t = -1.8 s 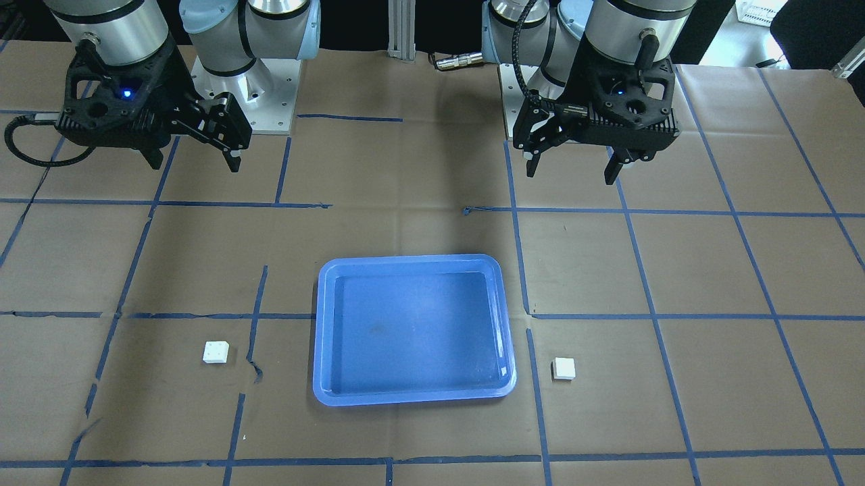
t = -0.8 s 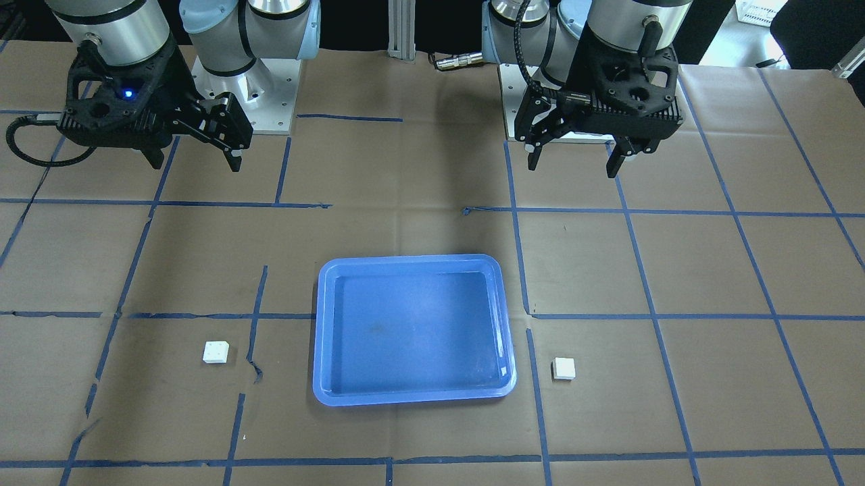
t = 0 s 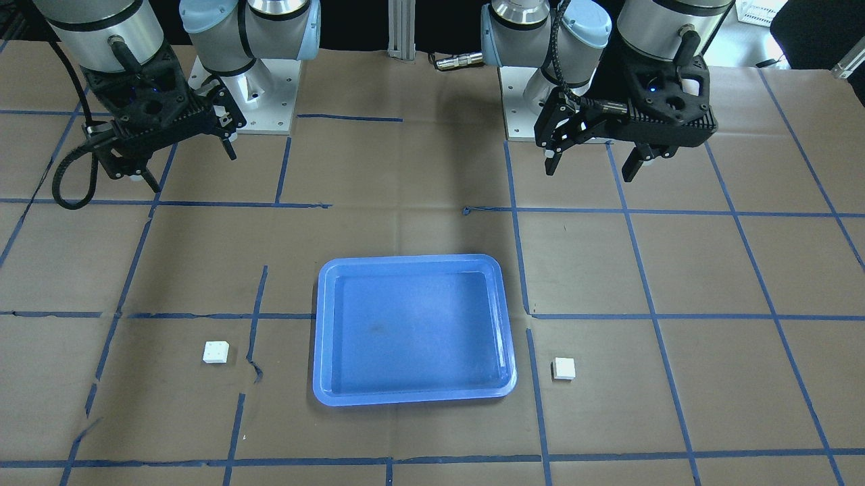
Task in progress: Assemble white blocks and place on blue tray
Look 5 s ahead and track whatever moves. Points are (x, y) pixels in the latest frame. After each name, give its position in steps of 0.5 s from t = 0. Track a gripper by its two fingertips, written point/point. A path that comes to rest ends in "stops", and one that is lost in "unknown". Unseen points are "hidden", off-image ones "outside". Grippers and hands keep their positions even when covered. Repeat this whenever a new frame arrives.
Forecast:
white block: (564, 369) (564, 369) (564, 369) (564, 369) (564, 369) (564, 369) (564, 369) (566, 370) (574, 375) (540, 361) (485, 337)
robot's left gripper: (621, 178)/(551, 172) (620, 178)/(550, 171) (623, 207)/(555, 202) (623, 282)/(561, 281) (602, 349)/(548, 348) (589, 377)/(538, 369) (593, 375)/(545, 368) (589, 373)/(551, 367) (586, 377)/(566, 375) (559, 361)/(539, 355) (486, 342)/(472, 328)
robot's right gripper: (229, 160)/(160, 189) (180, 170)/(137, 223) (149, 206)/(131, 265) (162, 255)/(148, 314) (176, 302)/(162, 359) (192, 323)/(180, 375) (211, 323)/(201, 371) (217, 323)/(207, 371) (218, 330)/(210, 369) (220, 340)/(214, 365) (215, 350)/(210, 368)

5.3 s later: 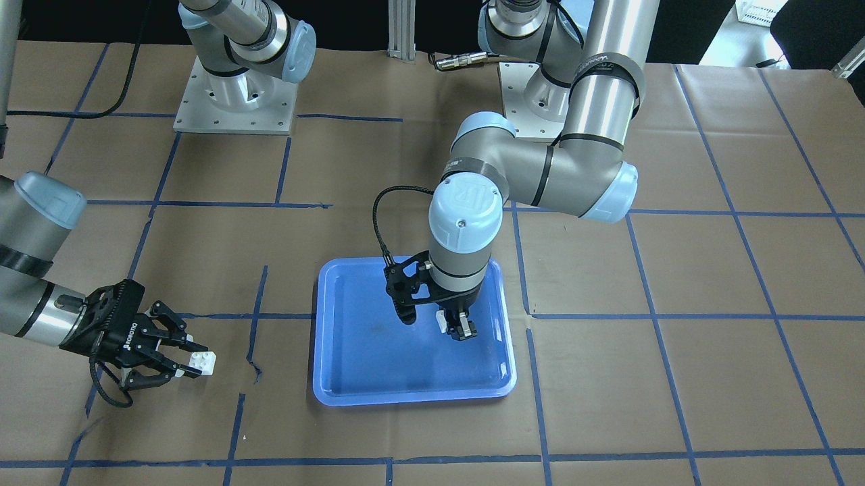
white block: (201, 363) (221, 339) (240, 323) (260, 311) (280, 300) (320, 308) (359, 317) (382, 319) (392, 319) (397, 318) (401, 317)
white block: (449, 321) (438, 314) (432, 313) (428, 314) stops
robot's left gripper: (452, 331)/(446, 313) (435, 318)/(435, 300) (431, 322)/(431, 305) (425, 327)/(423, 309) (428, 333)/(425, 287) (450, 282)/(443, 233) (518, 252)/(486, 208) (557, 224)/(501, 196) (579, 203)/(515, 187) (585, 199)/(518, 189) (588, 194)/(521, 187)
robot's right gripper: (206, 353)/(201, 373) (227, 326)/(222, 346) (247, 302)/(243, 321) (266, 293)/(263, 312) (283, 291)/(281, 309) (322, 294)/(321, 313) (367, 310)/(367, 328) (387, 313)/(387, 330) (395, 312)/(396, 330) (402, 310)/(403, 327) (403, 309)/(404, 326)

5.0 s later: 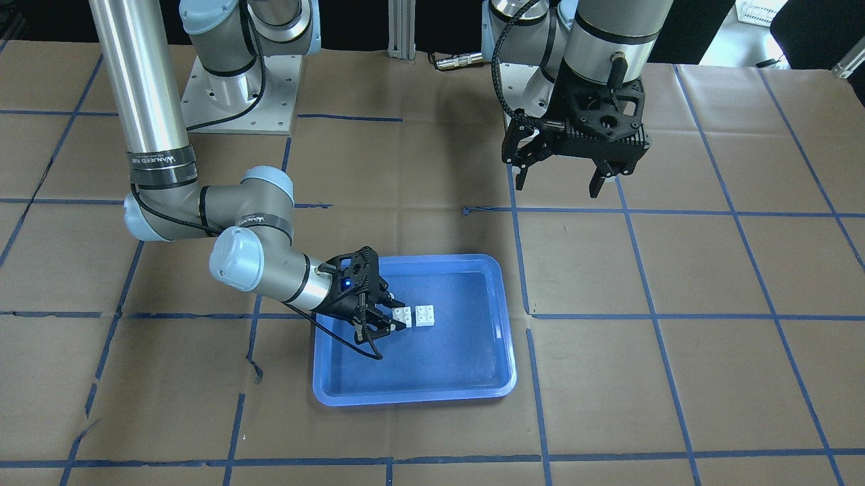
robot's left gripper: (588, 194)/(521, 187) (592, 193)/(524, 187) (593, 193)/(525, 186) (594, 193)/(526, 187) (608, 192)/(539, 187) stops
robot's right gripper: (403, 309)/(404, 326) (406, 307)/(407, 324) (407, 307)/(408, 324) (407, 308)/(408, 325) (407, 309)/(408, 326) (408, 309)/(408, 326) (408, 306)/(409, 329) (405, 302)/(406, 342) (393, 311)/(387, 360) (363, 296)/(349, 347) (302, 269)/(266, 319)

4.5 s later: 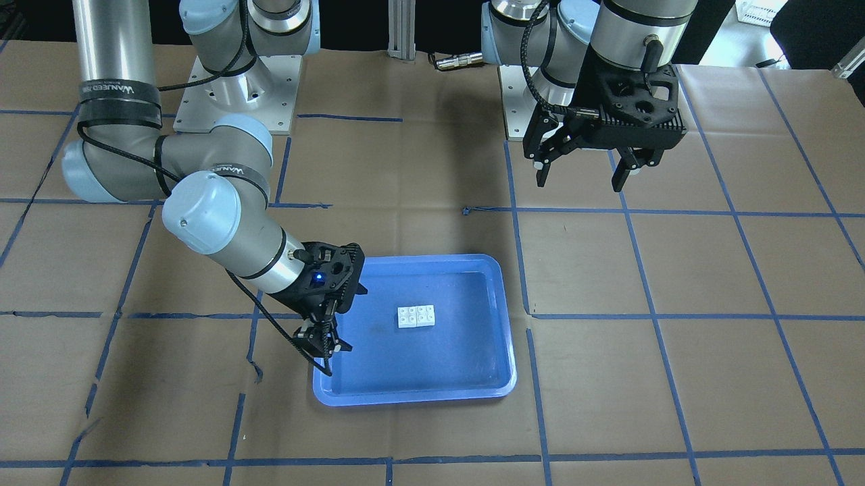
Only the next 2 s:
robot's right gripper: (363, 296)/(349, 347) (302, 269)/(266, 319) (241, 231)/(171, 253) (218, 175)/(143, 173) (231, 156)/(159, 150)

